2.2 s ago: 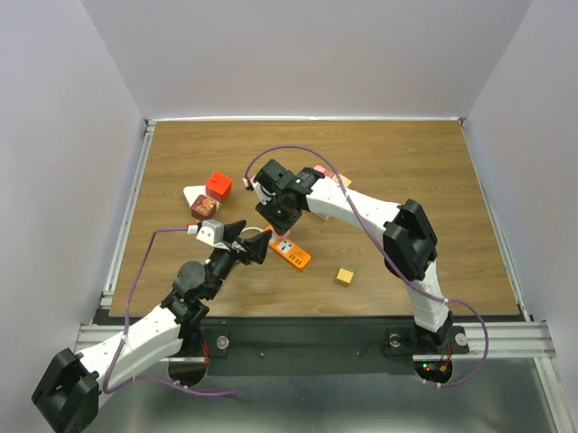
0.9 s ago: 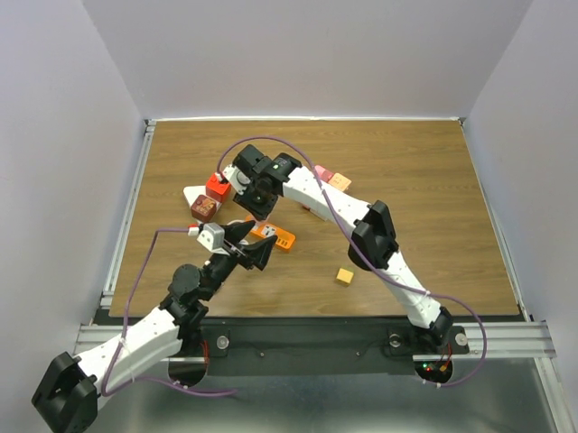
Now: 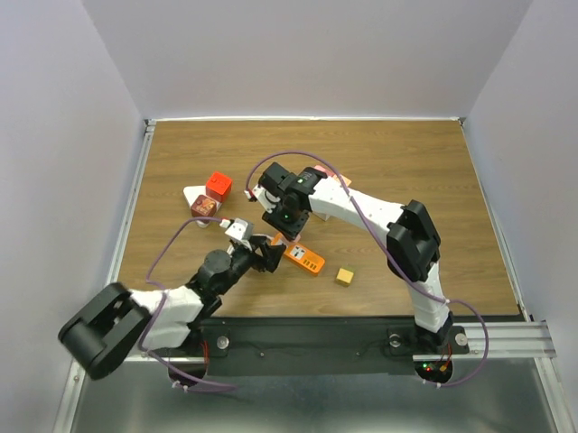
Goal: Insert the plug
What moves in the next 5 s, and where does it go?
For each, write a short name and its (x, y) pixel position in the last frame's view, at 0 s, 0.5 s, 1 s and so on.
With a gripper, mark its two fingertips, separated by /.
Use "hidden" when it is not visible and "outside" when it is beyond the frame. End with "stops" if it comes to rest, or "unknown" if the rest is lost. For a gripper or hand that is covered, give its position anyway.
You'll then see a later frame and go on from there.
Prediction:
robot's left gripper: (267, 236)/(285, 245) (275, 249)/(290, 257) (267, 243)/(285, 254) (274, 244)/(288, 256) (275, 244)/(288, 257) (276, 244)/(289, 257) (276, 243)/(291, 256) (272, 240)/(290, 254) (268, 243)/(287, 257) (273, 230)/(293, 245) (272, 231)/(292, 246)
robot's right gripper: (289, 241)/(294, 234) (291, 241)/(296, 233) (290, 240)/(295, 232) (283, 237)/(287, 229) (283, 238)/(287, 231) (282, 239)/(287, 231) (277, 242)/(296, 222) (319, 213)/(351, 199) (343, 240)/(376, 239) (341, 256)/(371, 259) (335, 266)/(359, 271)

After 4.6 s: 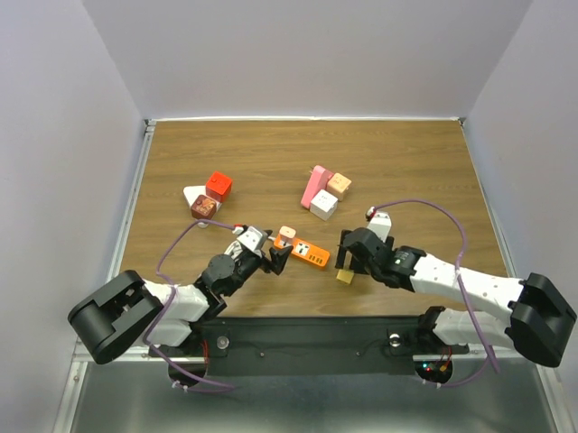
small yellow plug: (344, 276) hidden hidden hidden hidden hidden hidden hidden hidden hidden (312, 286)
robot's left gripper: (273, 230)/(293, 245) (272, 231)/(292, 246) (273, 231)/(292, 246) (273, 231)/(292, 246) (274, 228)/(294, 244) (290, 241)/(302, 261) (298, 257)/(308, 273) (306, 275)/(313, 290) (310, 288)/(314, 298) (312, 298)/(314, 303) (311, 290)/(312, 297)
robot's right gripper: (339, 256)/(368, 261) (332, 267)/(356, 271) (327, 270)/(351, 273) (332, 273)/(354, 277) (329, 273)/(343, 270) (312, 289)/(322, 277) (306, 295)/(313, 280) (310, 298)/(317, 282) (314, 299)/(319, 283) (314, 303)/(318, 287) (310, 299)/(324, 273)

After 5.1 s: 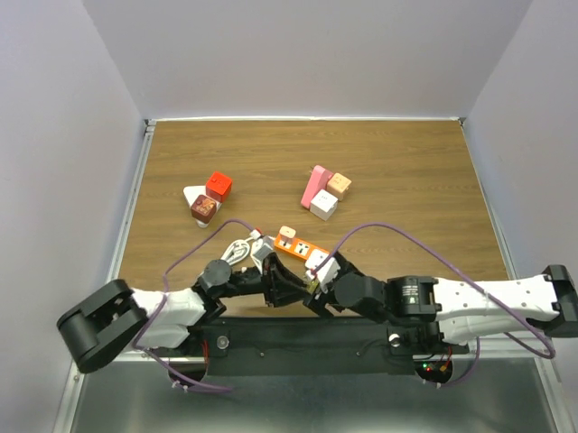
small yellow plug: (312, 286) (303, 261) (287, 256) (281, 262) (281, 265) (280, 267) (291, 261) (302, 257) (311, 235) stops
robot's left gripper: (310, 287)/(310, 294) (295, 259)/(296, 268) (279, 251)/(281, 262) (275, 259)/(276, 271) (275, 261)/(276, 273) (275, 263)/(275, 276) (275, 248)/(279, 272) (273, 236)/(281, 260) (266, 227)/(280, 244) stops
robot's right gripper: (308, 296)/(326, 267) (307, 279)/(332, 252) (299, 291)/(312, 263) (283, 285)/(294, 254) (279, 278)/(285, 251) (276, 280)/(278, 263) (284, 267)/(285, 259) (296, 261)/(300, 250) (303, 238)/(310, 231) (305, 237)/(310, 229) (302, 245)/(306, 237)

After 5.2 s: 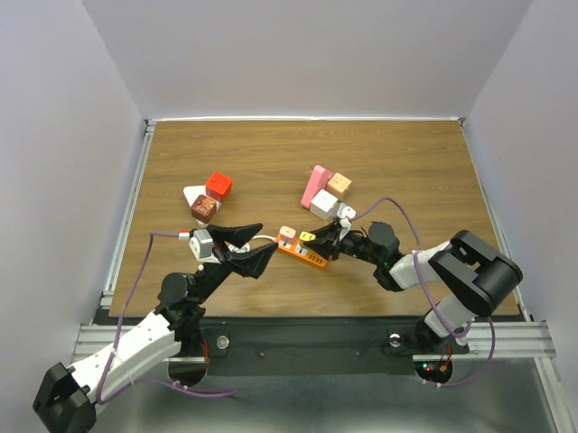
robot's left gripper: (262, 224)/(277, 241) (262, 224)/(277, 241) (261, 223)/(277, 240) (261, 223)/(277, 240) (261, 223)/(277, 240) (261, 223)/(277, 240) (261, 223)/(277, 240) (261, 224)/(276, 241) (259, 223)/(275, 239) (255, 222)/(272, 235) (228, 219)/(250, 223)
robot's right gripper: (302, 242)/(306, 235) (299, 241)/(302, 234) (299, 239)/(302, 232) (299, 240)/(302, 233) (303, 245)/(306, 238) (303, 249)/(306, 241) (304, 248)/(308, 241) (305, 250)/(309, 243) (305, 251)/(310, 243) (304, 270)/(316, 248) (326, 237)/(349, 218)

